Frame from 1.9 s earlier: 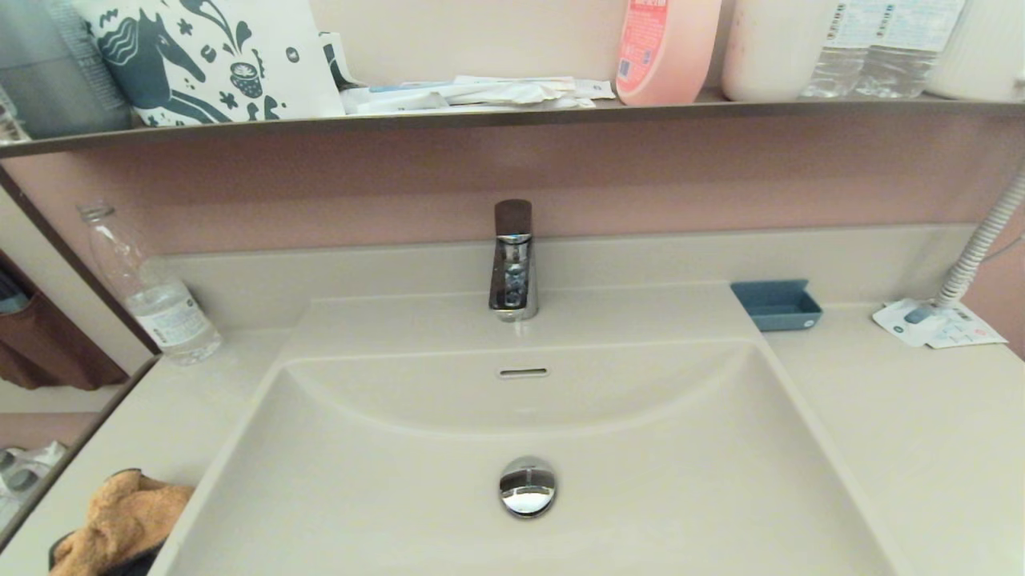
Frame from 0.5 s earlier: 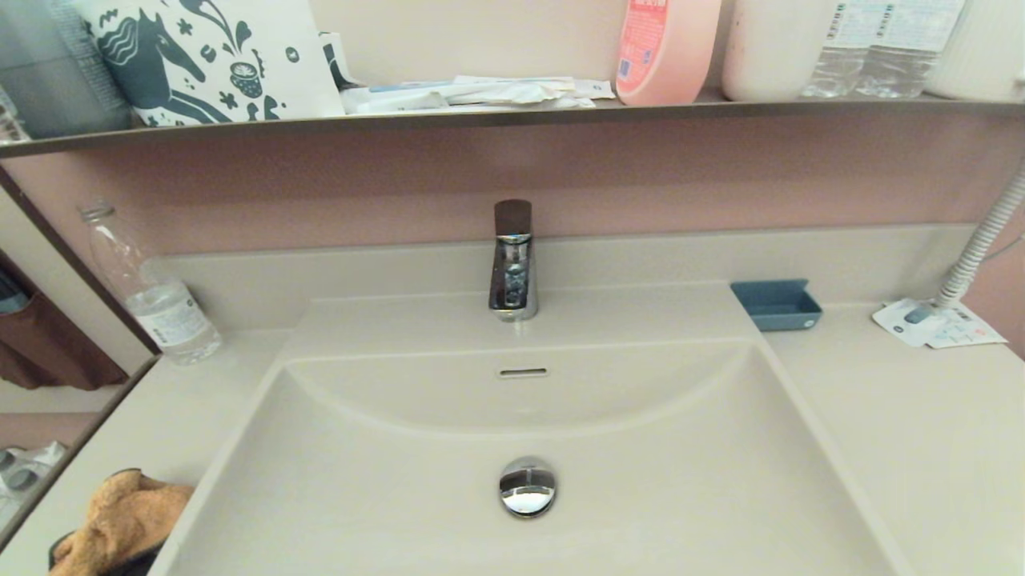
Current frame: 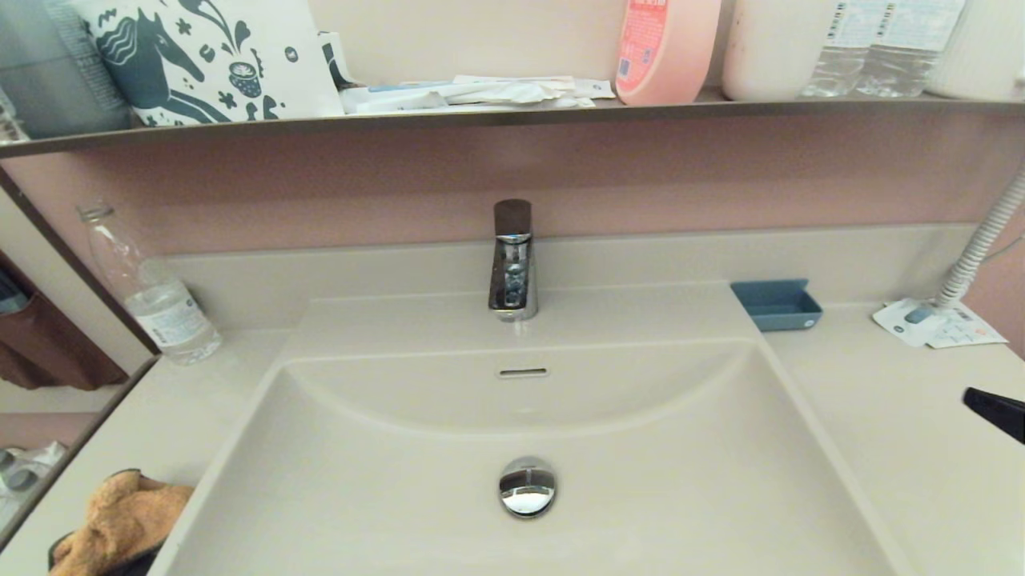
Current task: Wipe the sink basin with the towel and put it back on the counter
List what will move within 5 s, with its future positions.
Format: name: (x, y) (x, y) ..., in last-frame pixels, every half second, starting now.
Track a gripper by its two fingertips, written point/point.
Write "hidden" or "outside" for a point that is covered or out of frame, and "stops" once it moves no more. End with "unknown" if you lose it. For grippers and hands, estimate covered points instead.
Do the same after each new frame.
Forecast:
robot's right gripper: (963, 390)/(964, 389) (750, 307)/(752, 307) (621, 270)/(623, 270) (554, 250)/(556, 250) (529, 226)/(531, 226) (526, 194)/(528, 194) (534, 193)/(536, 193) (545, 174)/(547, 173) (533, 157)/(535, 157) (523, 206)/(524, 206) (553, 225)/(555, 225)

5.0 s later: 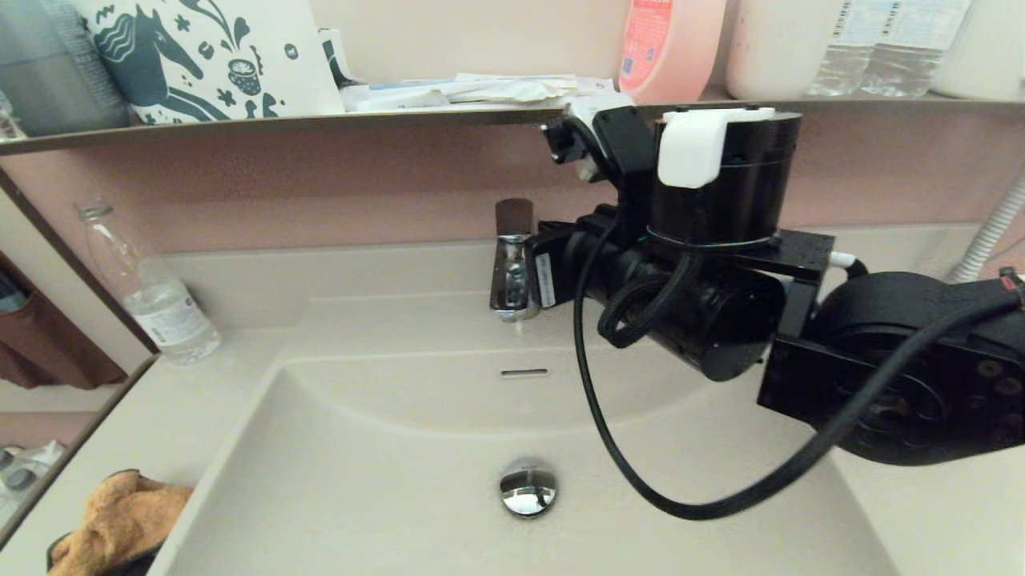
robot's left gripper: outside outside outside outside outside outside outside outside outside outside (59, 565)/(61, 565)
robot's right gripper: (553, 225)/(555, 225) (787, 266)/(789, 266) outside outside outside outside stops

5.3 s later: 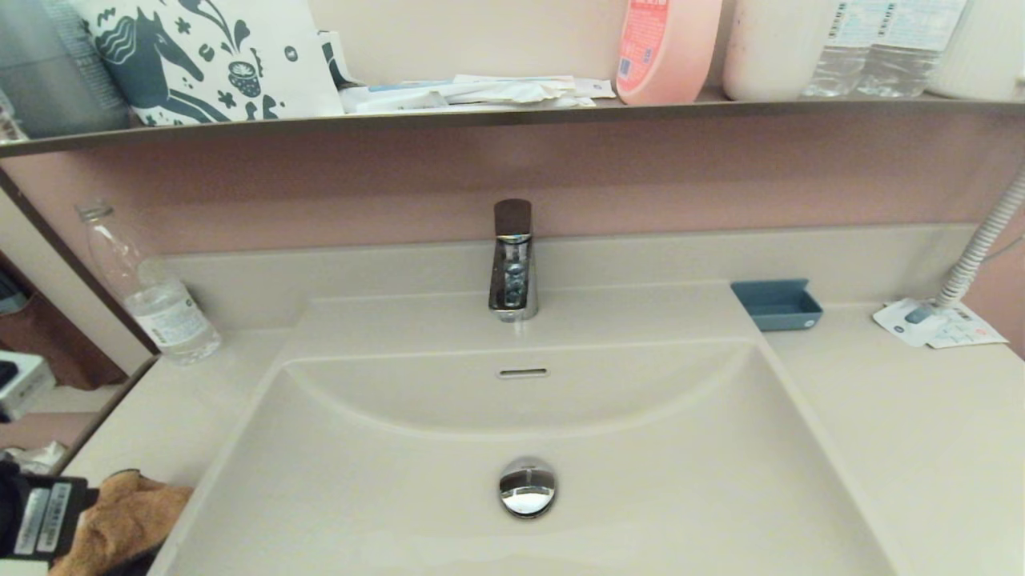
orange and black towel: (122, 530) (122, 530) (119, 532) (109, 533) (89, 527) (82, 482) (126, 404) (230, 382) (311, 420) (336, 448) (356, 459)
robot's left gripper: (40, 499)/(86, 502) (35, 470)/(127, 475) (45, 513)/(148, 513) (76, 539)/(137, 534) (69, 478)/(74, 478) (43, 423)/(49, 422) (86, 299)/(92, 298) (219, 298)/(224, 297) (301, 335)/(305, 334) (337, 379)/(341, 379) (369, 403)/(373, 403)

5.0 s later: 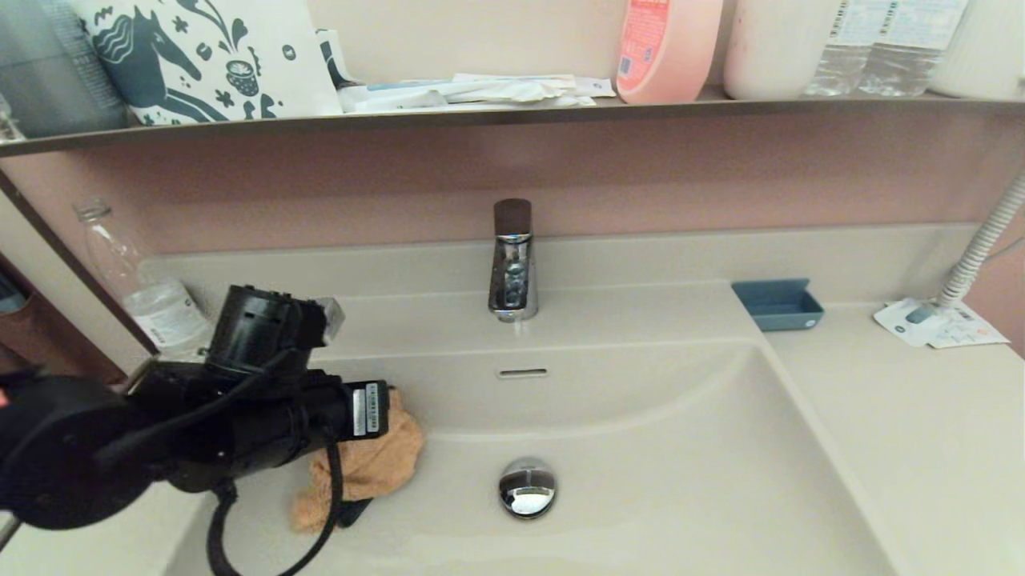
orange and black towel: (356, 459) (390, 472) (445, 477) (537, 488) (640, 502) (678, 540) (582, 548) (476, 542) (426, 529) (447, 508) (501, 487)
robot's left gripper: (369, 403)/(373, 403) (434, 443)/(437, 443) (484, 451)/(487, 452) (577, 452)/(581, 453) (677, 442)/(681, 443) (687, 514)/(691, 515) (562, 567)/(566, 568) (443, 544)/(447, 545) (400, 518)/(403, 519) (461, 474)/(464, 474) (520, 435)/(523, 435)

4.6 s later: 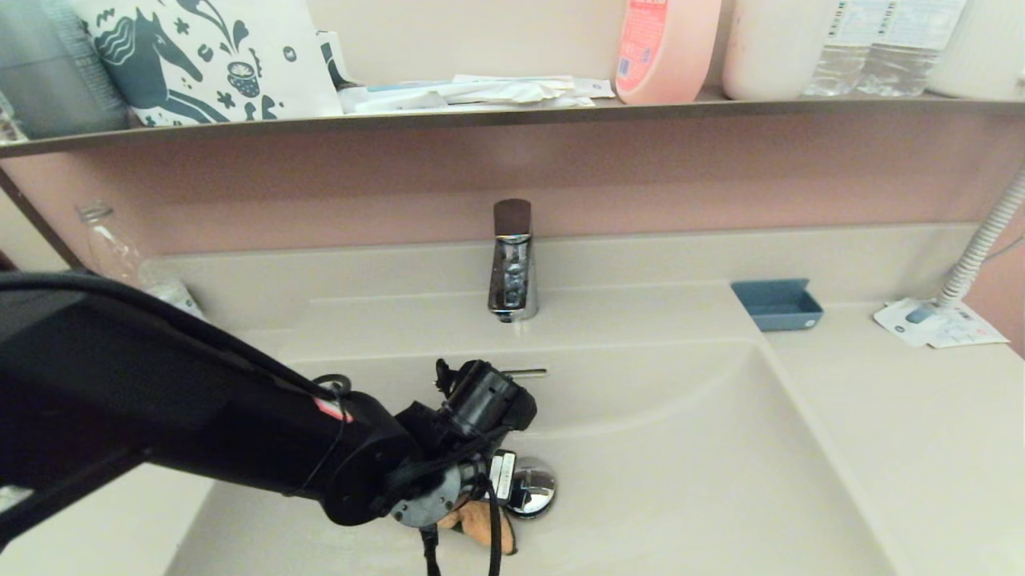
orange and black towel: (456, 502) (512, 484) (569, 474) (597, 525) (537, 567) (434, 562) (365, 543) (364, 480) (384, 391) (393, 345) (401, 306)
robot's left gripper: (474, 463)/(477, 464) (532, 439)/(535, 439) (590, 445)/(594, 445) (594, 545)/(598, 546) outside (399, 540)/(403, 541) (359, 468)/(364, 469) (340, 416)/(345, 416) (358, 294)/(362, 293) (385, 242)/(389, 241) (389, 229)/(392, 228)

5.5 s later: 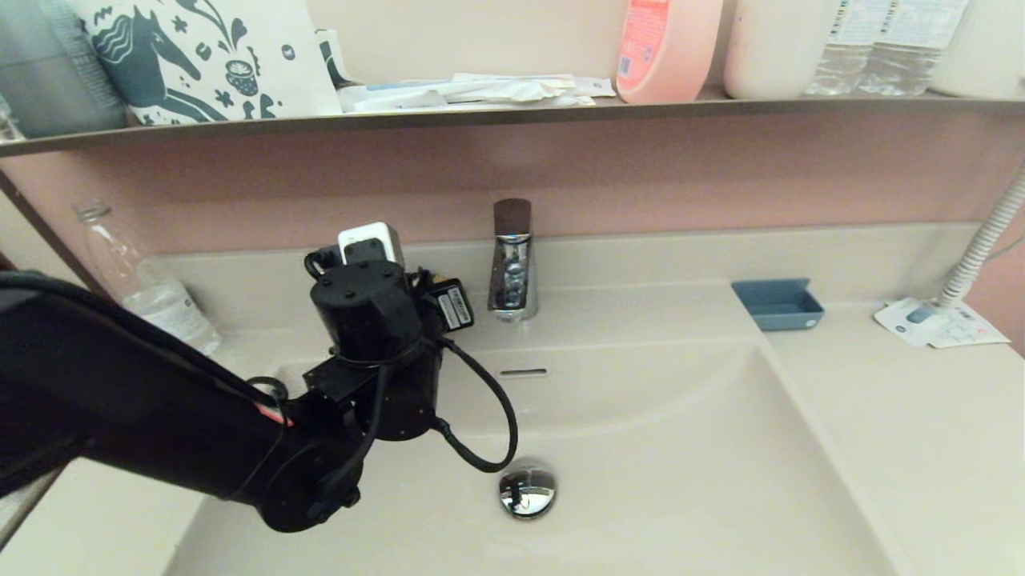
orange and black towel: (407, 312) (422, 319) (437, 326) (447, 331) (440, 330) (387, 321) (327, 316) (329, 323) (363, 328) (404, 327) (429, 326)
robot's left gripper: (423, 278)/(426, 277) (447, 302)/(450, 301) (478, 327)/(481, 326) (514, 329)/(517, 328) (509, 334)/(513, 334) (416, 336)/(419, 335) (352, 335)/(354, 334) (363, 330)/(366, 329) (453, 321)/(456, 320) (496, 323)/(499, 323) (436, 325)/(439, 325)

